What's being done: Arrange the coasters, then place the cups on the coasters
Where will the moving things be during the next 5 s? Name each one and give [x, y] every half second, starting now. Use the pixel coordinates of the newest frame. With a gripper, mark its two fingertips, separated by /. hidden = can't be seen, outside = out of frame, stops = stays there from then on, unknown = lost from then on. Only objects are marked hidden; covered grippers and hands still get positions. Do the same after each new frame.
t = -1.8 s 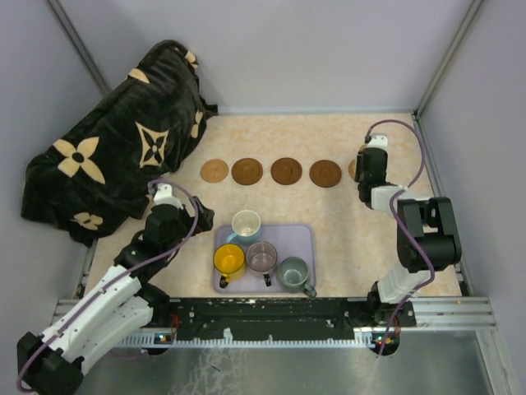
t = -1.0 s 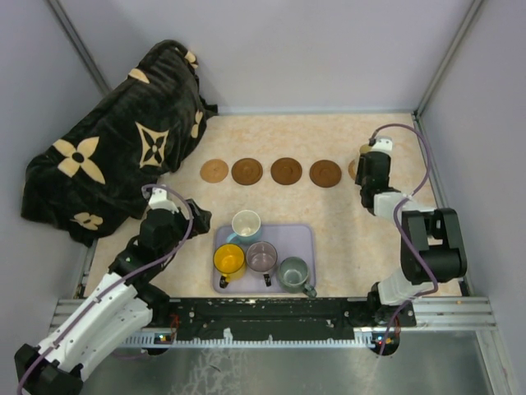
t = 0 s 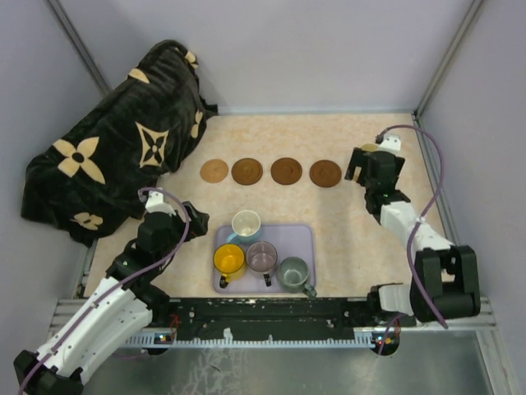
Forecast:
gray-green mug: [295, 276] [295, 276] [295, 276] [295, 276] [295, 276] [296, 272] [302, 247] [307, 223] hidden [329, 164] [331, 160]
robot's left gripper: [182, 221]/[207, 215] [184, 224]/[208, 217] [185, 224]/[210, 218] [185, 225]/[210, 218] [185, 225]/[209, 219] [184, 225]/[209, 218] [185, 226]/[209, 220] [187, 226]/[211, 220] [191, 223]/[215, 218] stops
robot's right gripper: [352, 167]/[381, 173] [311, 204]/[335, 202] [305, 254]/[324, 249] [299, 290]/[320, 277] [296, 290]/[310, 282] [301, 291]/[306, 289] [300, 284]/[305, 282] [307, 248]/[312, 247] [328, 193]/[333, 193] [328, 182]/[332, 182] [330, 174]/[334, 173]

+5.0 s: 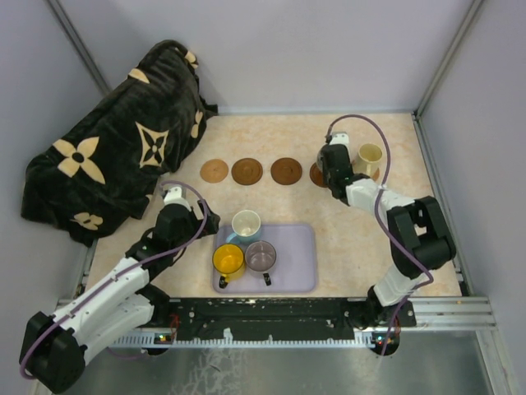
robot's right gripper: [330, 174]/[334, 174] [328, 173]/[332, 173] [328, 174]/[332, 174] [327, 176]/[331, 176] [327, 176]/[331, 176] [326, 177]/[330, 177] [325, 177]/[329, 178] [324, 177]/[331, 177] [328, 179]/[335, 179] [325, 180]/[333, 180] [323, 183]/[332, 183]

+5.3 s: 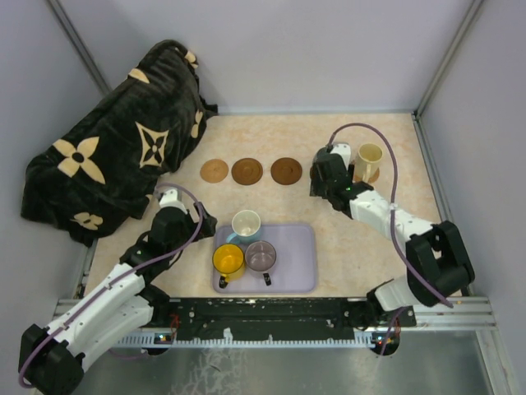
purple mug with black handle: [261, 260] [261, 260] [261, 260] [261, 260] [261, 260] [261, 260] [261, 260] [261, 260] [261, 259] [274, 246] hidden
robot's left gripper: [190, 225]/[215, 219] [200, 226]/[223, 225] [215, 229]/[237, 234] [217, 229]/[238, 234] [214, 225]/[237, 230] [208, 228]/[231, 231] [208, 228]/[231, 230] [208, 228]/[231, 230] [207, 229]/[231, 231] [208, 227]/[232, 229] [213, 226]/[233, 229]
robot's right gripper: [317, 186]/[337, 188] [314, 201]/[336, 203] [317, 208]/[335, 210] [291, 238]/[308, 234] [266, 272]/[287, 262] [256, 279]/[276, 270] [261, 279]/[277, 273] [262, 278]/[275, 273] [267, 275]/[270, 274] [283, 267]/[286, 266] [295, 215]/[298, 215]

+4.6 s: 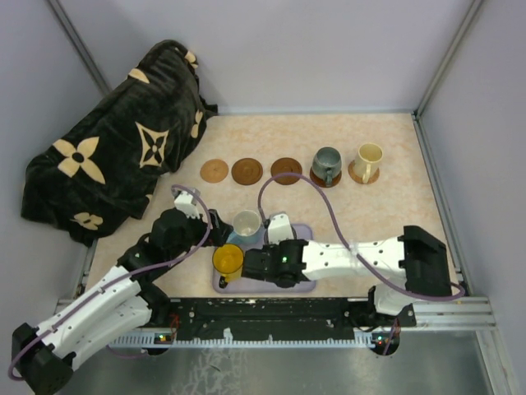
robot's right gripper: [285, 258]/[289, 258] [297, 203]/[301, 203] [294, 177]/[297, 177] [284, 170]/[287, 170] [284, 176]/[287, 176] [287, 174]/[290, 174] [286, 175]/[289, 175] stops

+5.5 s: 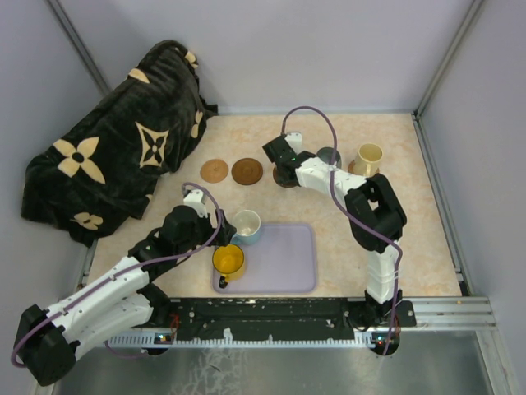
light blue mug: [246, 227] [246, 227] [246, 227] [246, 227] [246, 227] [247, 227] [248, 226] [248, 223] [248, 201] [250, 166] [240, 159]
robot's left gripper: [213, 226]/[235, 229] [212, 226]/[235, 229] [212, 226]/[235, 228] [211, 226]/[234, 228] [212, 228]/[236, 233] [221, 234]/[240, 240] [231, 235]/[241, 238] [240, 236]/[243, 237] [234, 219]/[237, 219] [243, 182]/[246, 182] [232, 172]/[235, 172]
robot's right gripper: [287, 181]/[290, 181] [287, 181]/[290, 181] [281, 178]/[293, 178] [276, 186]/[300, 185] [289, 173]/[318, 175] [302, 175]/[333, 179] [308, 184]/[338, 188] [311, 193]/[341, 198] [312, 200]/[341, 205] [326, 217]/[352, 223] [332, 231]/[357, 237]

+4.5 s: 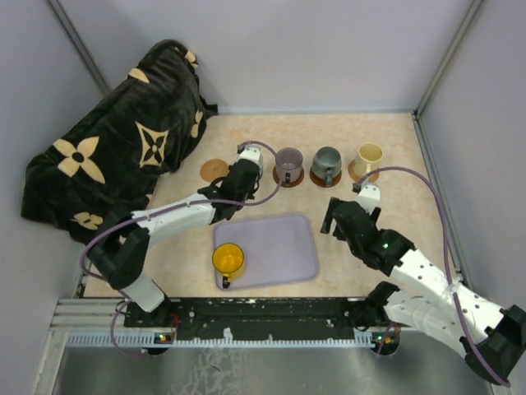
light blue mug: [250, 164] [239, 158] [240, 159] [243, 161] stops
robot's left gripper: [243, 181]/[246, 181] [232, 172]/[235, 172] [240, 170]/[243, 171] [241, 174]/[244, 174] [242, 175]/[245, 175] [245, 178]/[248, 178] [241, 179]/[244, 179] [239, 179]/[244, 179] [237, 179]/[247, 178] [232, 173]/[245, 172] [208, 169]/[221, 167]
robot's right gripper: [327, 219]/[353, 224] [332, 231]/[357, 237] [330, 232]/[356, 238] [329, 233]/[355, 238] [329, 233]/[354, 238] [328, 233]/[354, 239] [325, 233]/[351, 239] [324, 233]/[350, 238] [323, 233]/[349, 238] [323, 233]/[348, 239] [334, 226]/[355, 232]

